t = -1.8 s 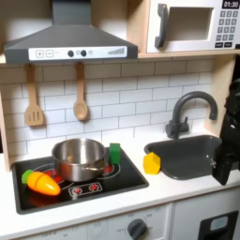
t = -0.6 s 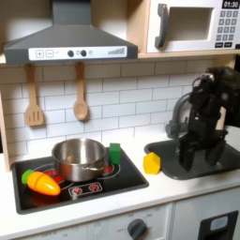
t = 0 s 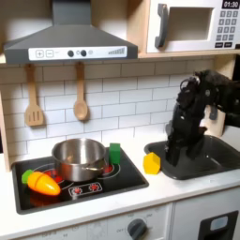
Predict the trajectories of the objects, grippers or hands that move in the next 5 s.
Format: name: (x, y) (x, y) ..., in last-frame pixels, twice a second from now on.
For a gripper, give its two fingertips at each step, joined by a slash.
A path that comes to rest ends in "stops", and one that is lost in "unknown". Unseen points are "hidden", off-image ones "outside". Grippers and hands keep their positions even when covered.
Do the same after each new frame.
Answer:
yellow pentagonal block: (152, 164) (152, 164) (152, 164) (152, 164) (152, 164) (152, 163) (150, 162) (148, 159) (145, 157) (143, 156) (141, 155)
gripper: (172, 163)/(188, 157) (159, 169)/(173, 162) (151, 166)/(166, 158) (151, 167)/(165, 158) (151, 165)/(165, 155) (156, 167)/(169, 157) (152, 167)/(162, 157) (149, 168)/(158, 157) (146, 168)/(154, 157) (144, 167)/(150, 156) (143, 165)/(149, 153)

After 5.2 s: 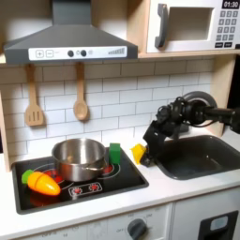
gripper: (143, 164)/(148, 152) (143, 165)/(146, 152) (143, 165)/(145, 152) (145, 166)/(146, 154) (148, 168)/(149, 155) (143, 164)/(151, 152) (140, 162)/(150, 152) (133, 161)/(146, 151) (130, 164)/(144, 154) (129, 165)/(143, 156) (131, 163)/(141, 156)

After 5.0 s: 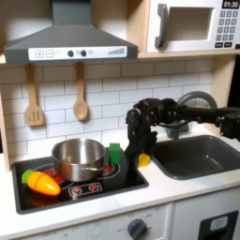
yellow pentagonal block: (141, 156) (143, 156) (147, 154) (160, 149) (165, 146) (171, 148) (179, 151) (180, 152) (177, 175) stops
gripper: (131, 163)/(141, 156) (134, 163)/(144, 155) (140, 160)/(150, 153) (148, 156)/(159, 149) (158, 151)/(169, 145) (163, 153)/(175, 146) (171, 155)/(183, 149) (172, 156)/(184, 151) (170, 156)/(187, 149) (167, 155)/(183, 147) (162, 153)/(176, 144)

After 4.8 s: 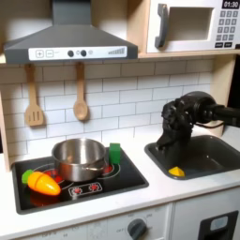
gripper: (164, 152)/(179, 144) (159, 150)/(172, 140) (148, 148)/(160, 138) (138, 146)/(149, 135) (126, 148)/(135, 136) (121, 148)/(128, 136) (118, 148)/(125, 137) (115, 150)/(121, 139) (113, 152)/(118, 140) (112, 154)/(117, 143) (111, 156)/(116, 144)

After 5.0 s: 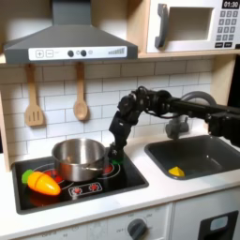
green rectangular block: (116, 154) (116, 154) (117, 155) (118, 156) (118, 156) (121, 156) (123, 147) (119, 138) (109, 128) (101, 131) (91, 136)
gripper: (111, 156)/(116, 144) (112, 159)/(117, 147) (114, 162)/(119, 150) (115, 163)/(119, 151) (115, 163)/(120, 151) (117, 161)/(122, 149) (119, 151)/(124, 140) (114, 143)/(119, 131) (105, 135)/(110, 121) (97, 137)/(102, 123) (86, 144)/(90, 128)

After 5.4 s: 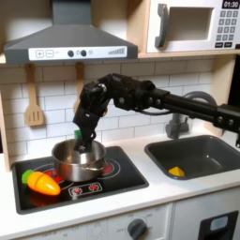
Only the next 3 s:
green rectangular block: (83, 141) (81, 144) (80, 145) (81, 144) (85, 138) (87, 136) (87, 136)
gripper: (79, 147)/(84, 132) (75, 150)/(79, 135) (76, 150)/(80, 136) (77, 150)/(82, 135) (82, 141)/(87, 126) stops

